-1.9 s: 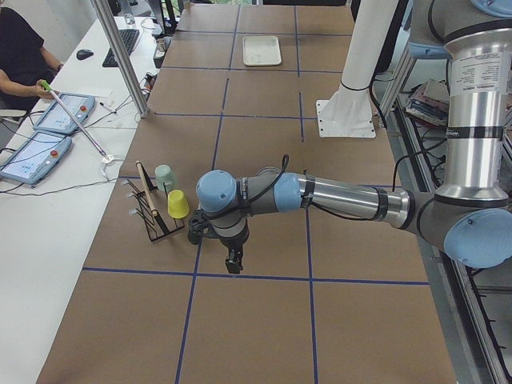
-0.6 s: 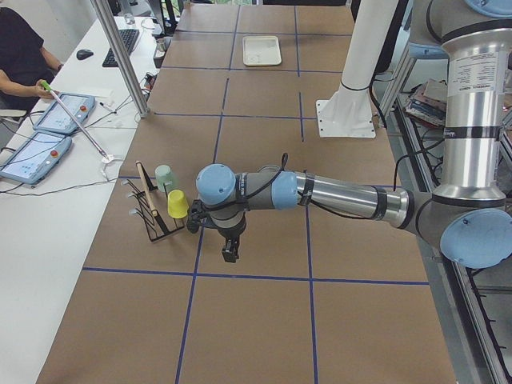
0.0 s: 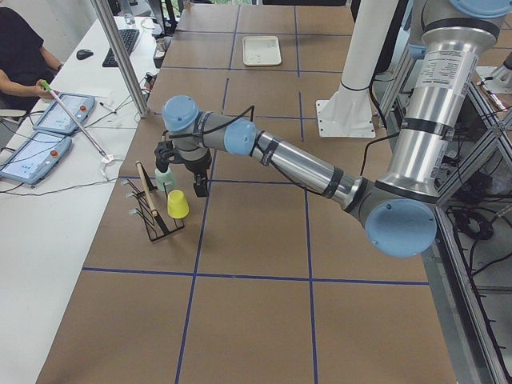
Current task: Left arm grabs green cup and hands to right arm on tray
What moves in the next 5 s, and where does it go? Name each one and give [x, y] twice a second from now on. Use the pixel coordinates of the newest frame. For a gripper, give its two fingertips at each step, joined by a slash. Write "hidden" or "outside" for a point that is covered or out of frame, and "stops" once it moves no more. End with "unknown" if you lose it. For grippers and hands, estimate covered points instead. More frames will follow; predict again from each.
pale green cup: [165, 178] [165, 178] [165, 178] [165, 178] [165, 178] [165, 178] [165, 171] [165, 156] [165, 141] [182, 124] [216, 106]
left gripper: [201, 196]/[203, 190] [188, 171]/[190, 165] [178, 172]/[180, 166] [171, 176]/[173, 169] [166, 178]/[168, 171] [164, 182]/[166, 174] [165, 177]/[167, 169] [165, 162]/[168, 154] [165, 147]/[168, 139] [184, 130]/[184, 123] [221, 112]/[216, 105]
right gripper: outside outside outside outside outside outside outside outside outside [264, 19]/[259, 17] [262, 32]/[255, 31]

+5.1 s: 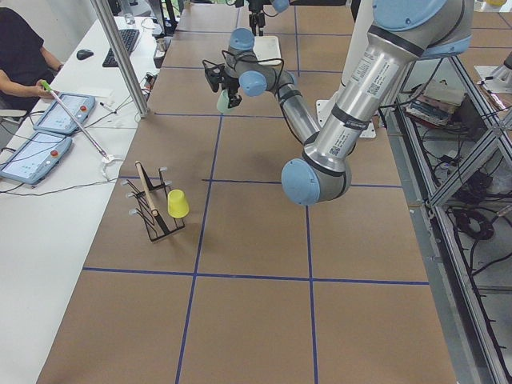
pale green cup: [225, 102] hidden hidden hidden [268, 50] [273, 46] [279, 42] [282, 39] stops
left gripper: [230, 107]/[225, 101] [259, 83]/[250, 80] [266, 69]/[256, 67] [268, 58]/[257, 55] [272, 52]/[260, 47] [278, 50]/[266, 44] [284, 48]/[271, 41] [287, 47]/[274, 39] stops
right gripper: [262, 35]/[254, 34] [265, 39]/[260, 37] [269, 40]/[265, 38] [273, 42]/[271, 38] [276, 41]/[275, 36] [278, 37]/[276, 32] [280, 33]/[278, 28] [281, 31]/[280, 26] stops

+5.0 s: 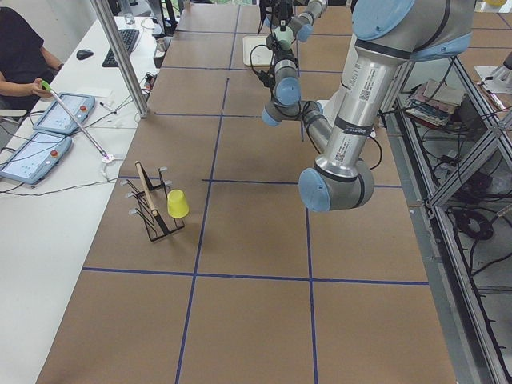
pale green cup: [283, 38] [280, 36] [278, 34] [268, 31] [254, 27] [246, 25] [250, 30] [254, 34] [257, 38] [258, 41] [258, 43]
left gripper: [290, 46]/[273, 36] [286, 49]/[271, 39] [283, 52]/[269, 43] [272, 60]/[260, 52] [257, 71]/[248, 64] [244, 86]/[237, 80] [234, 111]/[229, 104] [224, 135]/[222, 129] [220, 147]/[221, 142] [219, 152]/[223, 147] [220, 153]/[224, 149]
right gripper: [283, 32]/[282, 27] [280, 30]/[280, 26] [278, 29]/[278, 24] [268, 26]/[269, 23] [254, 22]/[257, 21] [245, 21]/[249, 21] [250, 27]/[252, 25] [254, 33]/[255, 29] [258, 38]/[257, 33] [260, 42]/[259, 37] [260, 44]/[260, 39]

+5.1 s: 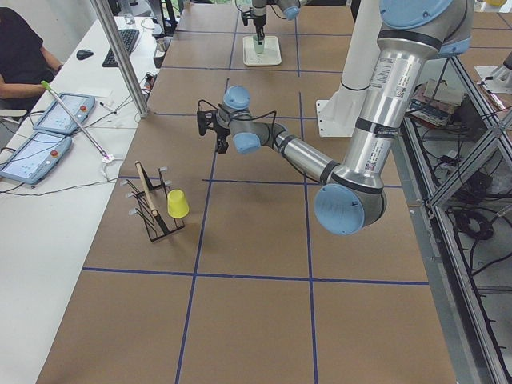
left gripper: [220, 154]/[224, 149] [221, 159]/[225, 155] [223, 165]/[227, 161] [226, 193]/[230, 188] [230, 227]/[234, 221] [236, 236]/[239, 230] [241, 245]/[244, 238] [245, 251]/[247, 244] [241, 249]/[243, 243] [237, 248]/[240, 242] [238, 257]/[240, 250]
right gripper: [260, 44]/[260, 39] [259, 37]/[259, 32] [257, 29]/[258, 25] outside outside outside outside outside outside outside outside

